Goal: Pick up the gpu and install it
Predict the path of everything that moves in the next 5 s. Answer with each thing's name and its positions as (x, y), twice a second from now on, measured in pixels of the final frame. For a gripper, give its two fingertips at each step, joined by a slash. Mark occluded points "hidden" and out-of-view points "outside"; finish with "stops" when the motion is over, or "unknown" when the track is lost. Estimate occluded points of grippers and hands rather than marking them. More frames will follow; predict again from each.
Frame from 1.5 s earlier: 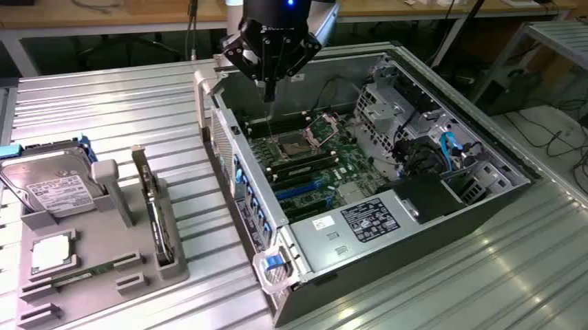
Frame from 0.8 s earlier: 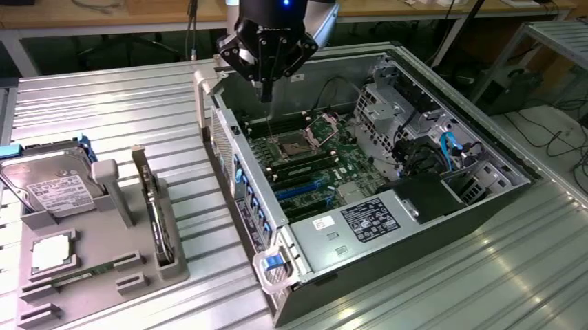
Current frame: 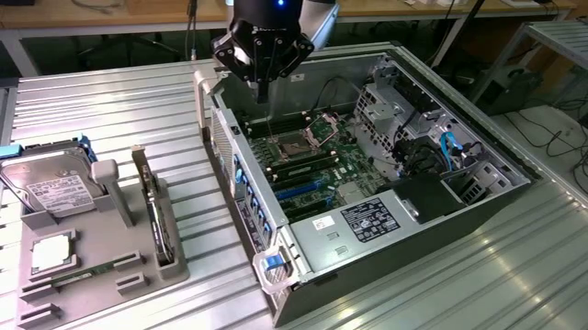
gripper: (261, 100)/(261, 100) (259, 100)/(258, 100) (257, 100)/(257, 100) (255, 101)/(254, 101) (253, 101)/(252, 101) (250, 102)/(250, 102) (248, 102)/(248, 102) (247, 103)/(246, 103) (244, 103)/(243, 104) stops

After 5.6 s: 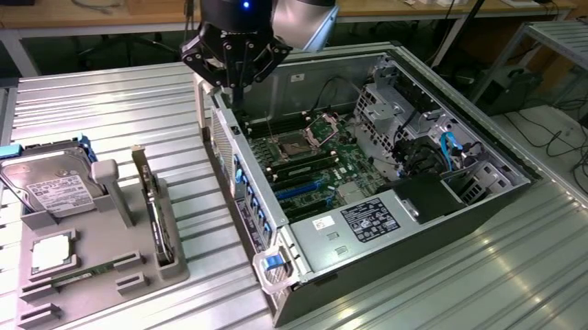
gripper: (237, 105)/(237, 105) (235, 106)/(234, 106) (233, 106)/(232, 107) (231, 107)/(230, 107) (228, 108)/(228, 108) (226, 109)/(225, 109) (223, 109)/(223, 109) (221, 110)/(220, 110) (218, 111)/(218, 111) (216, 111)/(216, 111) (213, 112)/(213, 112)

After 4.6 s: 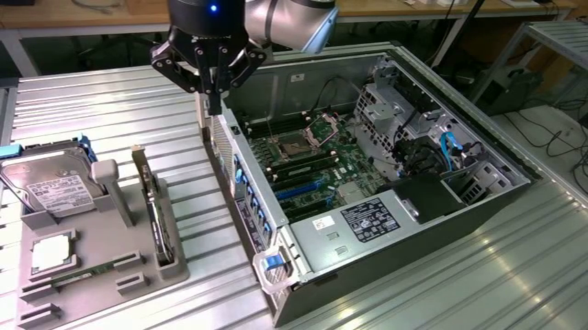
gripper: (216, 111)/(215, 112) (213, 112)/(212, 112) (210, 113)/(210, 113) (207, 114)/(207, 114) (205, 115)/(204, 115) (202, 115)/(202, 115) (199, 116)/(199, 116) (197, 117)/(196, 117) (194, 118)/(193, 118) (190, 119)/(190, 119) (187, 120)/(187, 120)

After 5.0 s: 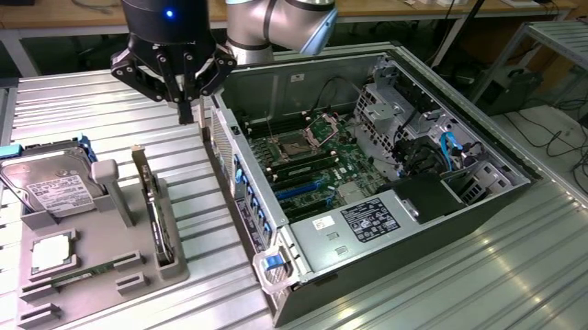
gripper: (187, 120)/(187, 120) (183, 122)/(182, 122) (180, 123)/(180, 123) (176, 124)/(176, 124) (173, 126)/(173, 126) (170, 127)/(170, 127) (167, 129)/(167, 129) (164, 132)/(163, 132) (160, 136)/(159, 136) (156, 140)/(156, 140) (151, 143)/(150, 143)

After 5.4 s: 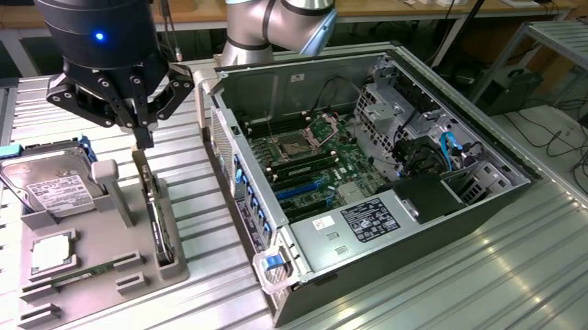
gripper: (146, 144)/(146, 145) (140, 146)/(140, 146) (135, 147)/(134, 147) (129, 149)/(129, 149) (126, 150)/(125, 150) (126, 150)/(125, 150) (126, 150)/(125, 150) (131, 149)/(120, 151) (139, 148)/(111, 152) (143, 147)/(107, 154) (144, 150)/(108, 156)

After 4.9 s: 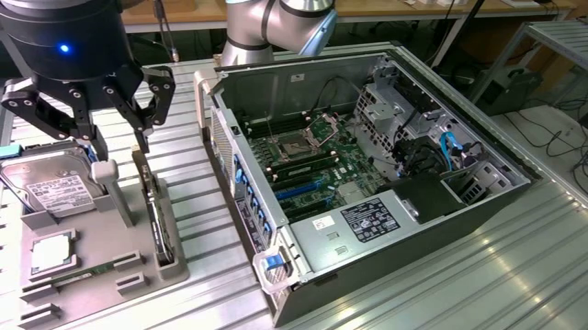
gripper: (144, 149)/(107, 156) (145, 152)/(109, 158) (145, 153)/(109, 160) (146, 154)/(110, 160) (146, 155)/(111, 162) (147, 158)/(112, 164) (148, 162)/(114, 169) (149, 164)/(115, 171) (152, 165)/(113, 172) stops

